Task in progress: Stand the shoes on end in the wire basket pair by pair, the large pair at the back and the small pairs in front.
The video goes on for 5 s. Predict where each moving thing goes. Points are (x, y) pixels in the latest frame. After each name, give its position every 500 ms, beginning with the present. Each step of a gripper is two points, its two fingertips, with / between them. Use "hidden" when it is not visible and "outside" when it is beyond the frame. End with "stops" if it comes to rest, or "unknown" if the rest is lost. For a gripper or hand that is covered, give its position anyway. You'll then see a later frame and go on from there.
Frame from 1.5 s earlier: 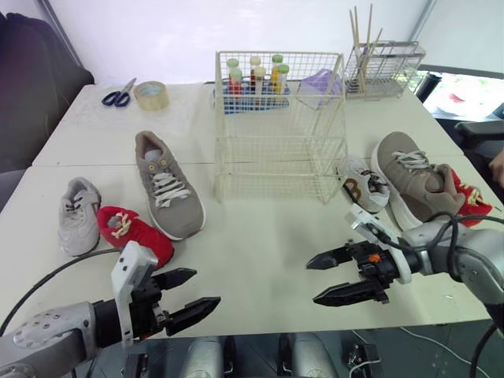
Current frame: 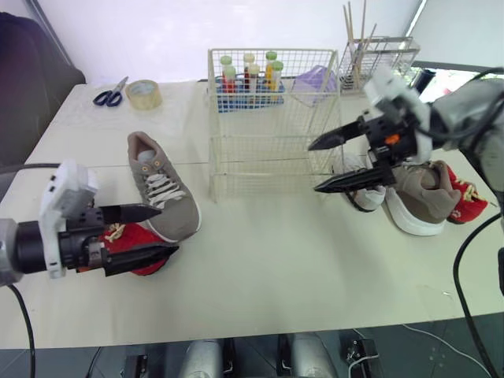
white wire basket: (273, 126) (269, 133) (264, 139) (260, 146) (261, 148) (269, 148) (272, 150) (272, 151) (271, 151) (268, 150) (266, 148)
large grey sneaker: (409, 180) (407, 179) (405, 177) (402, 176) (405, 178) (413, 182) (414, 184) (414, 185) (412, 185) (418, 160) (438, 100)
left gripper: (162, 210)/(180, 246) (168, 214)/(186, 250) (174, 218)/(192, 253) (180, 222)/(198, 257) (186, 220)/(202, 254) (230, 209)/(247, 246) (290, 206)/(310, 246) (289, 236)/(312, 277) (287, 257)/(311, 298) (279, 263)/(300, 303) (267, 270)/(283, 310)
right gripper: (308, 148)/(313, 189) (309, 166)/(312, 196) (311, 184)/(311, 203) (313, 202)/(310, 210) (315, 188)/(316, 206) (373, 161)/(369, 179) (444, 163)/(426, 166) (442, 182)/(422, 188) (440, 192)/(423, 199) (449, 170)/(440, 175) (477, 117)/(469, 123)

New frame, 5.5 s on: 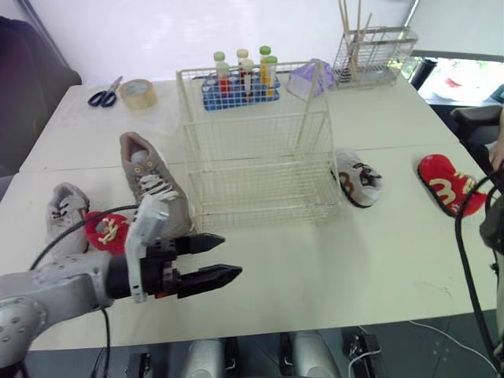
white wire basket: (257, 147) (257, 145) (260, 142) (258, 139) (264, 138) (267, 140) (268, 140) (269, 140) (275, 141) stops
large grey sneaker: hidden (235, 117) (233, 177) (265, 203) (292, 196) (277, 192) (274, 193) (267, 159) (260, 116) (267, 113) (271, 112)
large grey sneaker: (157, 188) (155, 189) (157, 184) (155, 184) (160, 181) (163, 180) (163, 180) (165, 179) (170, 177) stops
small white sneaker: (357, 178) (356, 176) (357, 177) (356, 175) (360, 177) (363, 177) (363, 177) (364, 178) (368, 180) stops
left gripper: (225, 239)/(243, 269) (107, 277)/(124, 305) (97, 181)/(93, 217) (203, 186)/(181, 224) (234, 182)/(222, 208) (224, 170)/(214, 195) (222, 189)/(232, 227) (232, 180)/(247, 190) (239, 158)/(255, 158) (244, 156)/(260, 156) (245, 156)/(261, 157)
right gripper: outside (312, 50)/(316, 72) (318, 93)/(326, 117) (335, 117)/(345, 139) (344, 117)/(353, 138) (339, 110)/(350, 132) (336, 107)/(346, 129) (341, 101)/(352, 118) (336, 106)/(350, 113) (318, 106)/(327, 113) (316, 105)/(313, 116)

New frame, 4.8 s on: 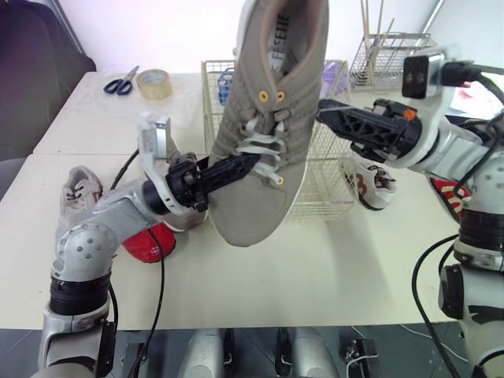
white wire basket: (276, 141) (276, 141) (276, 141) (276, 141) (273, 141) (269, 141) stops
large grey sneaker: (269, 112) (273, 113) (276, 113) (306, 50) (325, 6) (304, 33) (294, 55) (275, 79) (275, 79) (272, 79) (269, 79)
large grey sneaker: (172, 176) (172, 176) (172, 176) (171, 177) (169, 178) (164, 180) stops
small white sneaker: (370, 180) (370, 180) (370, 180) (370, 180) (368, 179) (363, 177) stops
left gripper: (244, 155)/(261, 156) (245, 156)/(262, 159) (247, 157)/(264, 160) (218, 147)/(238, 163) (194, 141)/(217, 168) (190, 148)/(212, 174) (192, 148)/(215, 173) (195, 144)/(218, 167) (198, 147)/(220, 169) (198, 142)/(223, 165) (198, 137)/(225, 161)
right gripper: (318, 104)/(316, 117) (312, 107)/(308, 116) (306, 109)/(298, 113) (345, 49)/(338, 50) (367, 1)/(361, 2) (333, 13)/(326, 20) (324, 41)/(312, 56) (317, 61)/(306, 85) (332, 44)/(317, 73) (321, 50)/(308, 70) (309, 57)/(299, 67)

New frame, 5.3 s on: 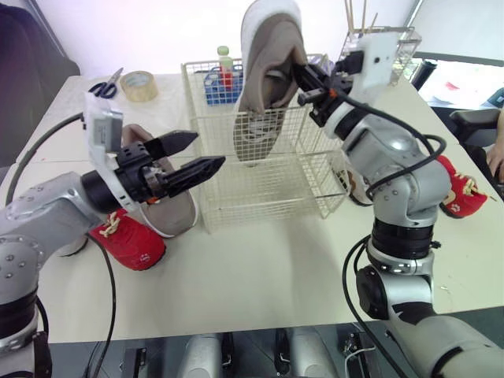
white wire basket: (265, 140) (268, 140) (268, 140) (268, 140) (268, 140) (268, 140) (269, 139) (269, 139) (275, 138) (276, 138) (286, 140)
large grey sneaker: (268, 80) (278, 75) (291, 75) (301, 77) (303, 81) (302, 81) (304, 81) (304, 80) (312, 81) (313, 80) (323, 82)
large grey sneaker: (161, 182) (164, 180) (164, 180) (164, 180) (164, 180) (164, 180) (164, 180) (163, 178) (157, 158) (130, 78) (200, 11)
small white sneaker: (359, 176) (361, 177) (361, 177) (361, 177) (361, 177) (362, 177) (363, 178) (362, 178) (368, 180) (367, 180) (375, 183)
left gripper: (198, 134)/(226, 158) (199, 137)/(224, 159) (201, 137)/(226, 159) (204, 139)/(229, 159) (197, 141)/(221, 162) (156, 137)/(178, 152) (108, 147)/(115, 149) (148, 169)/(154, 172) (144, 159)/(150, 161) (116, 83)/(122, 83) (175, 0)/(181, 0)
right gripper: (302, 61)/(293, 65) (311, 53)/(301, 58) (327, 50)/(317, 56) (344, 55)/(328, 62) (368, 56)/(329, 76) (341, 86)/(324, 118) (280, 160)/(315, 227) (279, 161)/(312, 227) (287, 149)/(309, 213) (311, 126)/(318, 183) (343, 111)/(333, 156)

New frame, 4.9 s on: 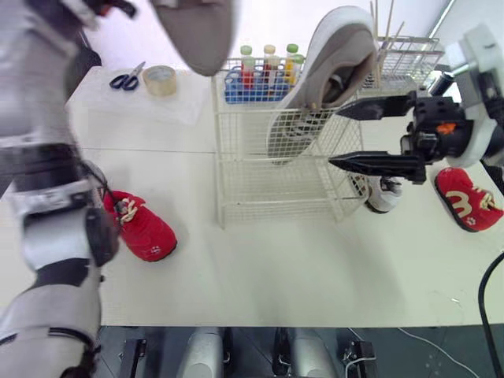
white wire basket: (286, 140) (286, 140) (286, 141) (287, 141) (287, 141) (287, 141) (288, 142) (277, 146) (275, 146) (271, 146) (253, 146)
large grey sneaker: (324, 82) (321, 81) (323, 82) (324, 83) (323, 83) (322, 83) (324, 83) (307, 90) (304, 89) (300, 88) (282, 83)
large grey sneaker: (189, 6) (246, 28) (249, 47) (251, 65) (244, 73) (240, 80) (242, 80) (228, 90) (225, 90) (221, 90) (198, 89)
left gripper: (164, 0)/(169, 0) (220, 0)/(226, 2) (223, 34)/(231, 43) (222, 62)/(235, 78) (209, 66)/(232, 89) (192, 81)/(225, 109) (166, 139)/(199, 160) (237, 233)/(264, 270) (238, 229)/(265, 265) (225, 228)/(252, 261) (195, 213)/(215, 246)
right gripper: (335, 113)/(328, 160) (376, 103)/(357, 139) (369, 133)/(354, 157) (363, 157)/(350, 170) (356, 156)/(343, 168) (366, 143)/(352, 153) (441, 88)/(423, 88) (442, 196)/(407, 200) (393, 195)/(357, 197) (386, 189)/(356, 189) outside

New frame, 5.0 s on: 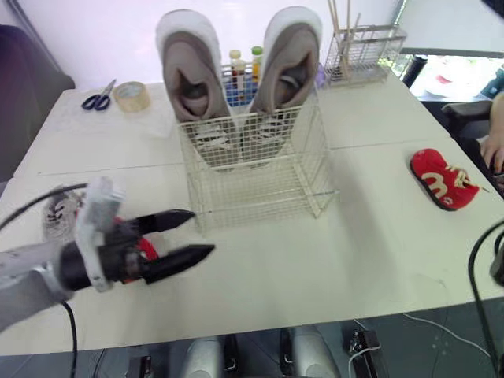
white wire basket: (253, 146) (261, 145) (267, 143) (268, 143) (269, 143) (273, 143) (274, 143) (274, 143) (272, 143) (268, 143) (268, 143)
large grey sneaker: (282, 83) (291, 82) (297, 82) (299, 82) (301, 82) (306, 84) (308, 84) (307, 84) (305, 83) (299, 82) (299, 82)
large grey sneaker: (198, 89) (206, 86) (212, 84) (214, 83) (216, 84) (221, 84) (222, 84) (221, 84) (219, 83) (213, 83) (213, 83)
small white sneaker: hidden hidden (273, 194) (272, 198) (266, 181) (253, 140) (255, 127) (276, 104) (304, 80) (312, 96) (311, 116)
left gripper: (195, 213)/(215, 246) (195, 178)/(201, 212) (211, 170)/(212, 209) (235, 196)/(245, 229) (235, 194)/(250, 205) (233, 168)/(246, 171) (235, 158)/(249, 159) (220, 158)/(233, 165) (197, 160)/(207, 178) (190, 160)/(200, 180) (189, 161)/(198, 180)
right gripper: outside outside (285, 139)/(323, 190) (273, 144)/(319, 190) (273, 133)/(319, 168) (290, 119)/(310, 118) (284, 123)/(286, 123) (297, 107)/(293, 111) (323, 83)/(318, 89) (330, 90)/(324, 102) (329, 110)/(323, 121)

